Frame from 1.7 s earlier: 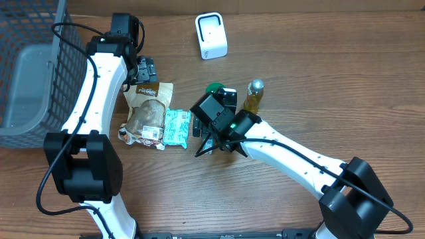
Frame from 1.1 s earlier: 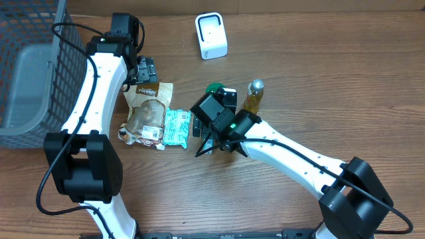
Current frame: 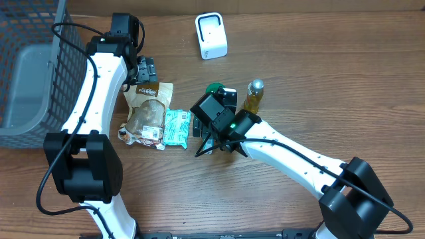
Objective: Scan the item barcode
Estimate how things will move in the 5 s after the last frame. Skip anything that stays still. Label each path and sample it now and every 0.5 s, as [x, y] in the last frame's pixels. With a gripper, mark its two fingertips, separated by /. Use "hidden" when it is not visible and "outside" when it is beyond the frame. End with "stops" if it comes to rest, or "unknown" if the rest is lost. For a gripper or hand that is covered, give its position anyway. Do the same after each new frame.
yellow liquid bottle with silver cap: [254, 96] hidden hidden [254, 96] [254, 96] [256, 95] [258, 94] [262, 88] [246, 94] [241, 102] [238, 114]
robot's right gripper: [201, 123]/[233, 126] [205, 116]/[239, 117] [248, 76]/[283, 86] [248, 76]/[282, 83] [242, 88]/[274, 89] [248, 90]/[267, 89] [254, 93]/[263, 93] [266, 78]/[275, 80] [251, 84]/[257, 87] [250, 90]/[255, 93] [252, 103]/[257, 106]

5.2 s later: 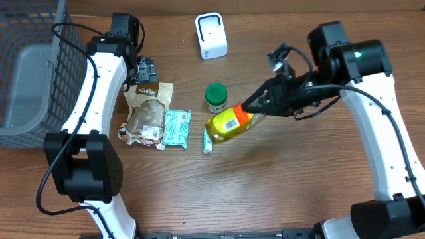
yellow liquid bottle with silver cap: [236, 121] [222, 135] [234, 129] [243, 96] [247, 65] [236, 44] hidden [220, 10] [218, 12] [217, 14] [245, 16]
robot's right gripper: [246, 108]/[251, 110] [228, 123]/[233, 123] [238, 119]/[245, 118] [245, 95]/[254, 94] [258, 57]/[268, 57] [235, 35]/[245, 33] [223, 26]/[231, 21] [217, 9]/[224, 5] [214, 12]/[221, 9] [210, 21]/[217, 18] [236, 16]/[245, 12]

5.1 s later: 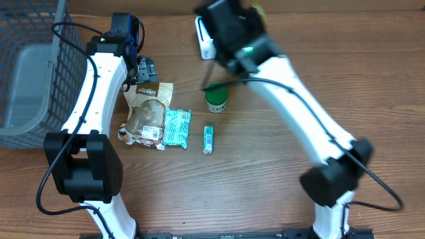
yellow liquid bottle with silver cap: [252, 17] [320, 68] [325, 97] stops
robot's right gripper: [249, 24]/[259, 21] [321, 59]/[331, 62] [326, 87]/[335, 90] [321, 88]/[337, 94] [323, 79]/[341, 85] [306, 54]/[327, 63] [265, 58]/[291, 67] [220, 76]/[247, 77] [215, 79]/[242, 79] stops

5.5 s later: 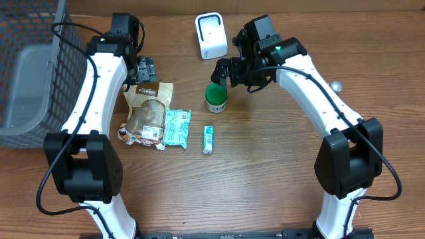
small jar with green lid: [216, 98] [216, 98] [216, 98] [216, 98] [216, 98] [216, 98] [216, 98] [216, 98] [216, 98] [220, 104] [229, 115]
robot's right gripper: [214, 79]/[242, 80] [214, 82]/[241, 84] [203, 91]/[232, 89] [192, 101]/[222, 94] [195, 99]/[225, 91] [196, 95]/[226, 88] [200, 94]/[229, 88] [201, 91]/[231, 85] [201, 93]/[228, 87] [212, 101]/[228, 97] [224, 118]/[242, 114]

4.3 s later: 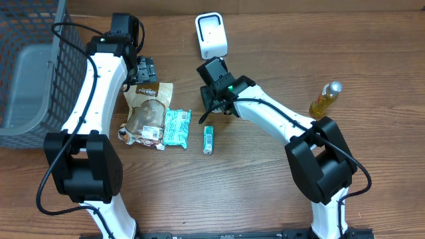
small jar with green lid: [216, 99] [226, 113] [232, 118] stops
robot's right gripper: [209, 97]/[225, 93] [221, 114]/[238, 110] [223, 125]/[249, 118] [220, 123]/[249, 116] [216, 104]/[247, 105] [216, 108]/[246, 112] [220, 108]/[247, 118] [222, 109]/[245, 118] [222, 109]/[245, 118] [225, 110]/[243, 117] [225, 114]/[243, 116]

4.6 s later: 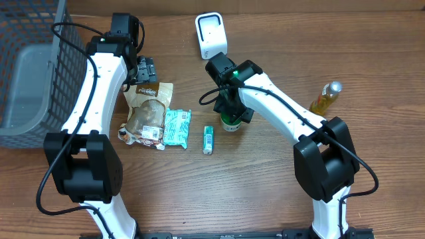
robot's right gripper: [225, 110]/[243, 117] [226, 116]/[244, 116] [224, 115]/[242, 112] [217, 114]/[247, 110] [213, 107]/[244, 106] stops

